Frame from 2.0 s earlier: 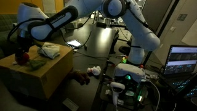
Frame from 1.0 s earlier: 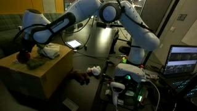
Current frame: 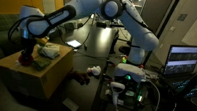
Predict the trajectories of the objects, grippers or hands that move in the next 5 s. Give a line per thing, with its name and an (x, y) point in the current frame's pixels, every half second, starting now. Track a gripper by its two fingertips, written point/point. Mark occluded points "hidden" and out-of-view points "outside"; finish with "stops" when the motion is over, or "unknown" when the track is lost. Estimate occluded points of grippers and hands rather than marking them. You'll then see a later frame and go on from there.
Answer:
red radish plush with green leaves: (34, 62) (47, 66) (61, 69) (72, 72) (75, 75) (78, 78) (75, 83) (72, 88) (72, 88) (72, 88) hidden
gripper: (29, 59)/(28, 60) (41, 65)/(40, 66) (56, 66)/(56, 67) (69, 69)/(69, 70) (74, 74)/(74, 75) (74, 74)/(73, 77) (74, 72)/(72, 78) (74, 75)/(71, 82) (75, 82)/(71, 90) (73, 88)/(68, 97) (72, 98)/(66, 108)

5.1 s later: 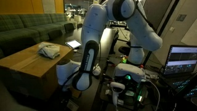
flat grey rectangular case: (70, 105) (70, 104) (70, 102) (70, 101) stops
gripper: (72, 99)/(66, 109) (73, 104)/outside (73, 105)/outside (71, 99)/(65, 109) (72, 95)/(66, 104) (73, 91)/(68, 99) (72, 90)/(67, 98) (72, 92)/(67, 101) (72, 93)/(67, 102) (72, 96)/(67, 105) (73, 98)/(68, 107)

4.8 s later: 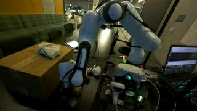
flat grey rectangular case: (70, 100) (69, 101) (67, 102) (64, 99) (62, 91) (59, 84) (55, 73) (51, 62) (47, 55) (42, 55) (39, 56)
gripper: (72, 98)/(67, 107) (73, 100)/(69, 108) (71, 102)/(68, 108) (68, 100)/(65, 106) (66, 91)/(63, 97) (64, 83)/(61, 89) (57, 73)/(53, 79) (55, 60)/(50, 64) (52, 54)/(48, 57) (47, 55)/(43, 58) (44, 57)/(39, 60)

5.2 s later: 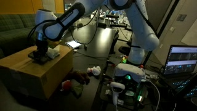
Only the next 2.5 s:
gripper: (43, 57)/(39, 61) (42, 56)/(37, 60) (41, 53)/(34, 59) (49, 51)/(44, 56) (67, 47)/(61, 52) (84, 48)/(79, 53)

